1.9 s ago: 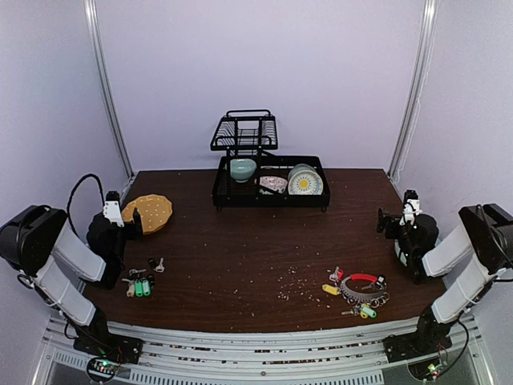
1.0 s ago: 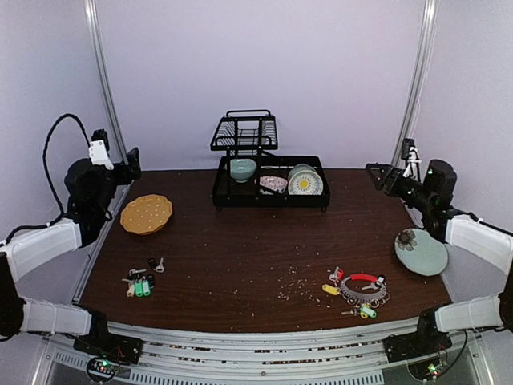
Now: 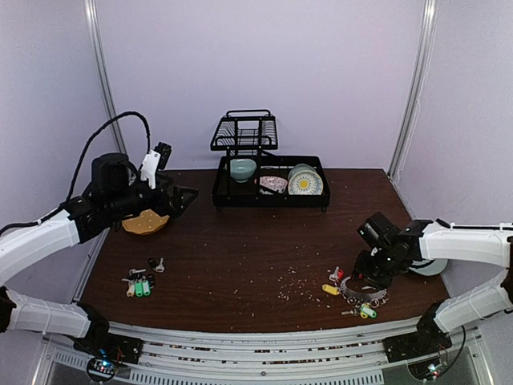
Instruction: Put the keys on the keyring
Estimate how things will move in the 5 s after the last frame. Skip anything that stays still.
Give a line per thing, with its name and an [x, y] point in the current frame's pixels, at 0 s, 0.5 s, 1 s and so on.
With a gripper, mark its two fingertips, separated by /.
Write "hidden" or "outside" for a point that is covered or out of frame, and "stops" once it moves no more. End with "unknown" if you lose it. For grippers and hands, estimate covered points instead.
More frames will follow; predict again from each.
large keyring with red handle and tagged keys: [359, 291] [337, 273] [232, 286] [243, 297] [243, 297] [243, 297] [242, 298] [240, 301] stops
right gripper: [354, 278]/[374, 286] [309, 261]/[324, 274] [236, 288]/[248, 290] [243, 268]/[253, 268] [235, 279]/[241, 279] [237, 273]/[242, 273] [236, 274]/[242, 274] [234, 280]/[240, 280] [237, 283]/[242, 283] stops

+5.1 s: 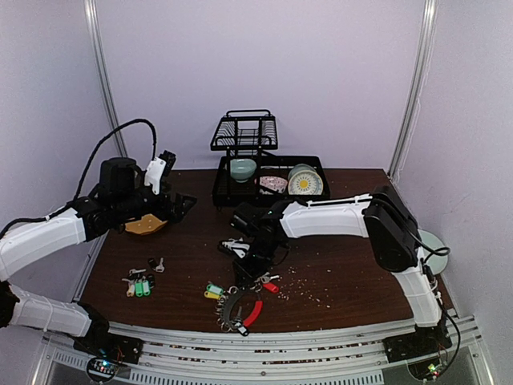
large keyring with red handle and tagged keys: [240, 305] [241, 290] [238, 266] [232, 241] [219, 232] [224, 233] [223, 236] [221, 239] [209, 236] [206, 236] [207, 242]
left gripper: [196, 199]/[192, 205] [198, 199]/[194, 205] [192, 194]/[197, 205] [190, 196]/[197, 215] [207, 208]/[209, 220] [211, 207]/[211, 215] [212, 206]/[212, 212] [213, 205]/[213, 210] [211, 208]/[210, 212] stops
right gripper: [240, 286]/[244, 286] [238, 267]/[243, 269] [234, 243]/[238, 245] [221, 208]/[222, 211] [214, 197]/[215, 201] [212, 198]/[213, 202] [213, 200]/[214, 205] [214, 203]/[215, 208] [215, 203]/[215, 211] [216, 197]/[213, 212] [211, 210]/[211, 222]

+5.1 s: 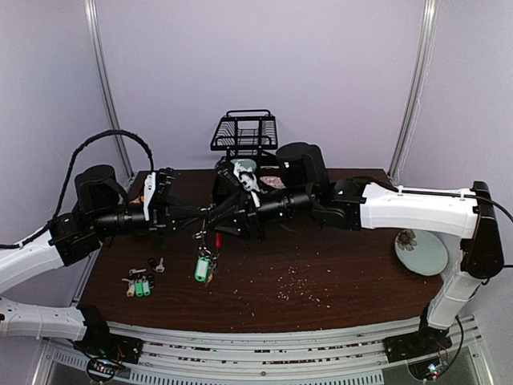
large keyring with red handle and tagged keys: [208, 244] [209, 242] [211, 244] [234, 243] [258, 242] [266, 244] [274, 241] [290, 232] [304, 225] [304, 230] [304, 231]
key with black tag: [156, 265] [156, 265] [156, 265] [156, 265] [156, 265] [156, 265] [175, 269] [215, 277] [253, 285] [267, 285] [273, 280]
left gripper: [208, 211]/[208, 214] [208, 209]/[208, 213] [211, 209]/[211, 213] [187, 233]/[183, 238] [163, 257]/[155, 263] [156, 265]/[149, 271] [177, 268]/[171, 274] [218, 274]/[213, 278] [259, 280]/[254, 284] [268, 279]/[264, 283] [271, 273]/[268, 277]
right gripper: [210, 213]/[210, 225] [209, 209]/[210, 216] [212, 209]/[212, 215] [240, 213]/[240, 218] [268, 217]/[269, 221] [276, 219]/[278, 223] [283, 216]/[284, 220] [297, 208]/[298, 212] [310, 201]/[311, 205] stops

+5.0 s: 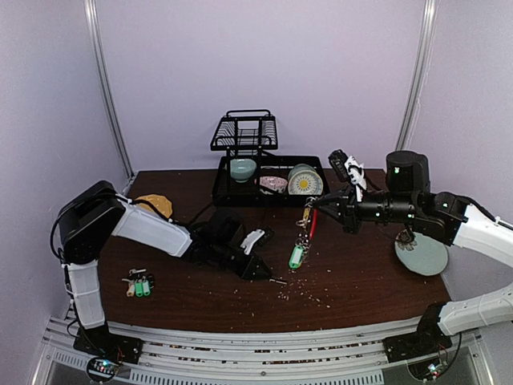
large keyring with red handle and tagged keys: [305, 230] [286, 243] [257, 250] [247, 249] [243, 248] [240, 255] [236, 242] [233, 235] [233, 233] [227, 235] [213, 244]
left gripper: [272, 275]/[269, 279] [253, 223]/[258, 237] [248, 213]/[250, 228] [243, 221]/[243, 226] [237, 226]/[237, 230] [230, 231]/[230, 234] [229, 214]/[229, 218] [229, 207]/[229, 211] [230, 203]/[230, 207] [221, 198]/[221, 202] [207, 203]/[207, 207]
right gripper: [312, 202]/[313, 205] [291, 215]/[291, 219] [260, 219]/[261, 224] [248, 215]/[249, 227] [251, 204]/[251, 229] [255, 195]/[256, 226] [246, 198]/[248, 217] [238, 202]/[240, 215] [235, 206]/[236, 218] [245, 205]/[246, 224] [252, 206]/[254, 228]

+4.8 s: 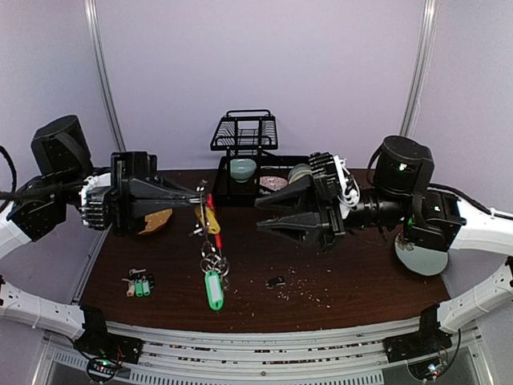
large keyring with red handle and tagged keys: [210, 239] [221, 254] [231, 254] [234, 242] [228, 237] [232, 238] [237, 237] [244, 228] [245, 226] [247, 228] [238, 240]
left gripper: [204, 196]/[204, 200] [213, 217]/[213, 221] [221, 222]/[221, 226] [226, 213]/[226, 217] [223, 214]/[223, 218] [224, 214]/[224, 218] [224, 197]/[226, 224] [230, 192]/[230, 220] [236, 197]/[236, 213] [241, 201]/[241, 207] [242, 219]/[242, 222]
right gripper: [255, 203]/[256, 225] [246, 213]/[248, 235] [236, 218]/[239, 239] [232, 204]/[232, 221] [229, 207]/[229, 219] [227, 208]/[227, 214] [238, 206]/[238, 209] [246, 200]/[246, 204] [245, 200]/[245, 204] [244, 201]/[244, 205] [265, 179]/[261, 201]

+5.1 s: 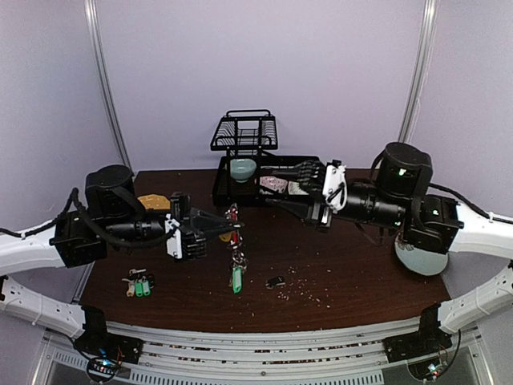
large keyring with red handle and tagged keys: [236, 243] [232, 260] [223, 262] [226, 259] [224, 258] [222, 258] [226, 258] [239, 263] [251, 269] [255, 276] [259, 283]
key with black tag: [276, 282] [276, 282] [276, 282] hidden hidden hidden [267, 250] [261, 251] [255, 253] [266, 262] [264, 270]
left gripper: [242, 224]/[242, 227] [232, 236]/[232, 240] [221, 237]/[221, 241] [221, 237]/[221, 241] [220, 236]/[220, 240] [220, 236]/[220, 240] [227, 238]/[227, 241] [236, 242]/[236, 245] [245, 245]/[245, 249] [245, 259]/[245, 263] [257, 262]/[257, 266]
right gripper: [271, 172]/[265, 201] [272, 229]/[276, 233] [261, 277]/[277, 281] [268, 289]/[287, 289] [269, 287]/[285, 286] [272, 278]/[280, 279] [270, 242]/[273, 245] [261, 241]/[264, 244] [252, 240]/[255, 243] [264, 249]/[267, 253] [265, 262]/[267, 266]

